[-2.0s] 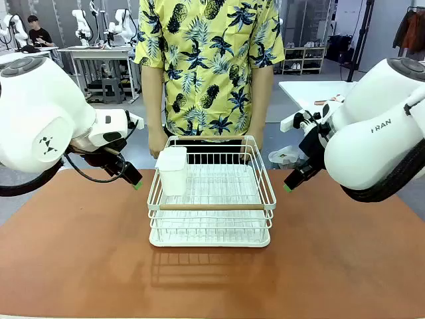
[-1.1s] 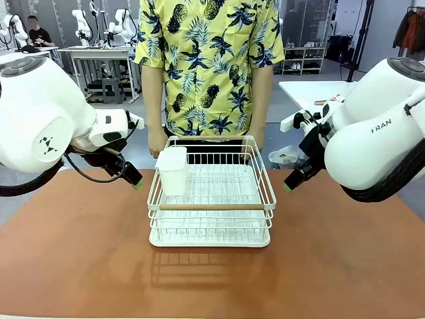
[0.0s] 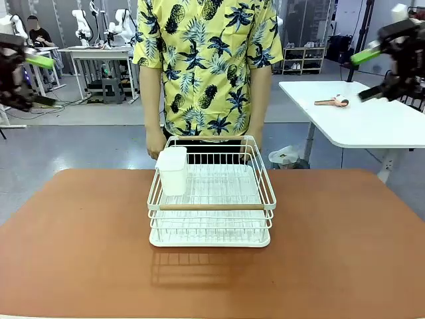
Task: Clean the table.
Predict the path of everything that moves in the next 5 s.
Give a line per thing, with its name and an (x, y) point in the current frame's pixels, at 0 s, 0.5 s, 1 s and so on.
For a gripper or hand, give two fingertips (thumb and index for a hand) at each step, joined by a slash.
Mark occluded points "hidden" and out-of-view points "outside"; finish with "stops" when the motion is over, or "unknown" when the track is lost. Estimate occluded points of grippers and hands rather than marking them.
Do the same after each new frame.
pink-handled lint roller: (335, 102) (335, 102) (335, 102) (335, 102) (335, 102) (335, 102) (335, 102) (335, 100) (345, 81) (310, 72) (245, 80)
hand on the left: (161, 154)/(155, 159) (160, 155)/(154, 159) (160, 155)/(154, 159) (159, 159)/(153, 163) (172, 154)/(166, 160) (204, 145)/(201, 150) (243, 139)/(244, 141) (251, 139)/(256, 141) (261, 127)/(265, 128) (261, 90)/(262, 95) (224, 78)/(219, 88)
hand on the right: (242, 156)/(246, 161) (242, 156)/(246, 161) (242, 156)/(246, 161) (243, 147)/(248, 151) (255, 123)/(262, 127) (280, 107)/(287, 110) (308, 102)/(314, 104) (323, 98)/(323, 101) (336, 78)/(337, 83) (313, 65)/(319, 66) (286, 85)/(293, 85)
robot's left gripper: (57, 71)/(60, 105) outside outside stops
robot's right gripper: (357, 99)/(352, 65) outside outside stops

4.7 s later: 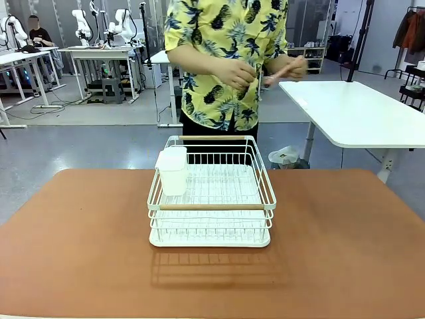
pink-handled lint roller: (281, 74) (220, 85) (160, 96) (121, 103) (116, 106) (108, 108) (100, 111) (92, 114) (90, 114) stops
hand on the left: (254, 71)/(254, 80) (204, 82)/(195, 93) (154, 93)/(137, 106) (122, 100)/(100, 114) (117, 102)/(96, 114) (109, 104)/(88, 117) (100, 107)/(80, 120) (92, 110)/(72, 124) (90, 110)/(70, 125) stops
hand on the right: (293, 65)/(301, 62) (282, 99)/(288, 100) (271, 132)/(275, 137) (266, 154)/(268, 160) (269, 158)/(270, 164) (265, 156)/(266, 162) (260, 154)/(263, 160) (256, 152)/(259, 158) (254, 153)/(257, 159) stops
robot's left gripper: outside outside outside outside outside outside (15, 61)/(6, 98) (50, 71)/(40, 106) (61, 78)/(50, 112) (65, 84)/(52, 117) (64, 84)/(52, 118)

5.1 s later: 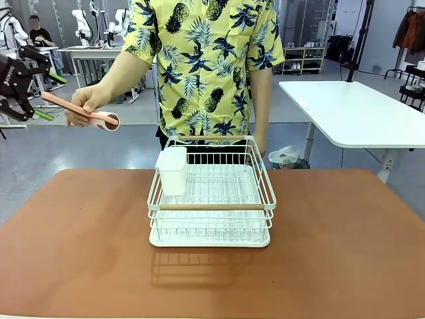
white wire dish rack: (211, 193) (211, 193) (211, 193) (211, 193) (211, 193) (211, 193) (211, 193) (211, 188) (214, 164) (216, 140) (218, 132)
hand on the left: (88, 110)/(68, 126) (88, 110)/(68, 126) (88, 109)/(69, 126) (86, 104)/(69, 125) (128, 132)/(118, 143) (155, 156)/(153, 160) (159, 157)/(156, 167) (163, 146)/(157, 159) (168, 129)/(161, 141) (172, 113)/(165, 124) (176, 106)/(170, 118)
hand on the right: (252, 154)/(256, 161) (252, 154)/(256, 161) (253, 154)/(256, 161) (253, 155)/(255, 161) (250, 156)/(252, 163) (250, 158)/(252, 165) (260, 160)/(264, 169) (254, 150)/(263, 161) (254, 133)/(265, 144) (255, 118)/(267, 129) (253, 114)/(264, 126)
robot's left gripper: (65, 85)/(53, 117) (68, 95)/(62, 111) (66, 103)/(65, 103) (67, 100)/(64, 107) stops

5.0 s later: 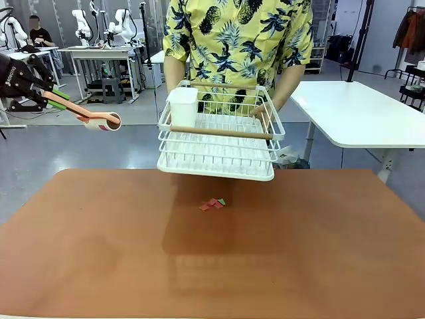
white wire dish rack: (218, 132) (223, 116) (207, 108) (197, 101) (210, 99) (211, 100) (206, 100) (205, 100) (206, 100) (207, 101) (209, 102)
pink-handled lint roller: (88, 114) (88, 114) (93, 118) (99, 126) (111, 147) (120, 161) (134, 169) (153, 177) (163, 184) (167, 190) (179, 194)
hand on the left: (176, 106)/(170, 118) (175, 104)/(170, 116) (167, 95)/(162, 106) (163, 87)/(159, 97) (177, 86)/(172, 95) (177, 86)/(173, 95) (173, 87)/(169, 96) (172, 87)/(167, 96) (172, 87)/(168, 96) stops
hand on the right: (253, 114)/(264, 126) (248, 106)/(256, 117) (233, 99)/(241, 107) (224, 93)/(231, 98) (238, 90)/(244, 96) (239, 89)/(245, 96) (235, 90)/(241, 96) stops
robot's left gripper: (67, 100)/(64, 108) (67, 100)/(64, 108) (67, 101)/(64, 108) (86, 111)/(80, 116) (102, 137)/(96, 141) (103, 139)/(97, 143) (131, 151)/(127, 153) (146, 164)/(142, 167) (147, 170)/(143, 173) (153, 178)/(148, 182) (160, 180)/(155, 183)

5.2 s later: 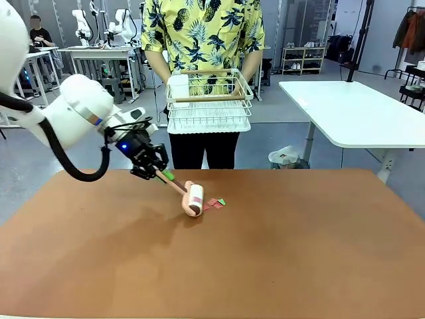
white wire dish rack: (209, 102) (212, 102) (211, 102) (209, 102) (209, 103) (209, 103) (209, 104) (209, 104) (210, 108) (212, 111) (207, 118)
pink-handled lint roller: (185, 194) (228, 195) (236, 196) (234, 185) (225, 155) (199, 155) (75, 147) (69, 151) stops
red paper scrap: (205, 207) (235, 201) (246, 201) (243, 191) (236, 161) (209, 161) (85, 156) (80, 161) stops
red paper scrap: (212, 201) (234, 193) (251, 194) (248, 184) (240, 154) (213, 154) (92, 150) (87, 154) stops
red paper scrap: (218, 205) hidden (240, 199) (239, 197) hidden hidden hidden hidden hidden hidden hidden
green paper scrap: (222, 201) hidden (244, 191) (242, 181) (234, 152) (207, 152) (86, 146) (81, 150) stops
hand on the left: (175, 88)/(171, 98) (175, 93)/(169, 104) (175, 92)/(169, 102) (174, 92)/(169, 102) (174, 92)/(169, 102) (175, 91)/(169, 101) (175, 90)/(170, 100) (175, 90)/(170, 100) (179, 92)/(174, 102) (183, 94)/(177, 104) (174, 99)/(169, 109)
hand on the right: (233, 92)/(240, 99) (234, 93)/(242, 100) (233, 94)/(240, 100) (232, 94)/(240, 101) (233, 94)/(240, 101) (235, 94)/(241, 101) (236, 95)/(242, 102) (236, 95)/(242, 102) (240, 98)/(247, 105) (244, 102)/(252, 109) (237, 107)/(246, 114)
robot's left gripper: (172, 180)/(168, 183) (216, 181)/(211, 185) (223, 180)/(218, 184) (222, 167)/(217, 171) (217, 140)/(211, 144) (193, 137)/(188, 141) (71, 128)/(63, 129) (57, 131)/(50, 133) stops

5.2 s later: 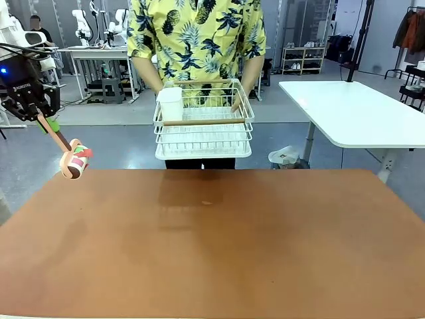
white wire dish rack: (203, 121) (199, 134) (205, 163) (208, 184) (208, 192) (208, 197) stops
pink-handled lint roller: (67, 151) (67, 151) (67, 151) (67, 151) (67, 151) (67, 151) (72, 148) (83, 142) (86, 153) (88, 166) (90, 175)
red paper scrap: (78, 161) (78, 161) (78, 161) (78, 161) (78, 161) (78, 161) (83, 156) (91, 150) hidden hidden hidden
red paper scrap: (85, 153) (85, 153) (85, 153) (85, 153) (85, 153) (85, 153) (88, 149) (91, 142) hidden hidden hidden
green paper scrap: (79, 150) (79, 150) (79, 150) (79, 150) (79, 150) (79, 150) (81, 146) (84, 142) hidden hidden hidden
hand on the left: (167, 101)/(162, 112) (159, 111)/(153, 123) (161, 135)/(155, 148) (162, 152)/(155, 164) (158, 158)/(150, 169) (152, 156)/(150, 166) (160, 152)/(158, 160) (172, 150)/(166, 155) (158, 151)/(155, 156) stops
hand on the right: (232, 110)/(241, 116) (230, 119)/(240, 125) (240, 142)/(251, 148) (244, 160)/(255, 164) (248, 164)/(258, 169) (265, 158)/(268, 169) (274, 156)/(276, 166) (269, 161)/(274, 165) (230, 160)/(235, 164) (226, 159)/(231, 163) (232, 158)/(236, 163)
robot's left gripper: (56, 131)/(48, 132) (56, 131)/(48, 132) (56, 131)/(48, 132) (56, 131)/(48, 132) (56, 131)/(48, 132) (56, 131)/(48, 132) (56, 131)/(48, 132) (73, 125)/(66, 128) (80, 136)/(76, 141) (82, 152)/(78, 157) (83, 161)/(79, 166)

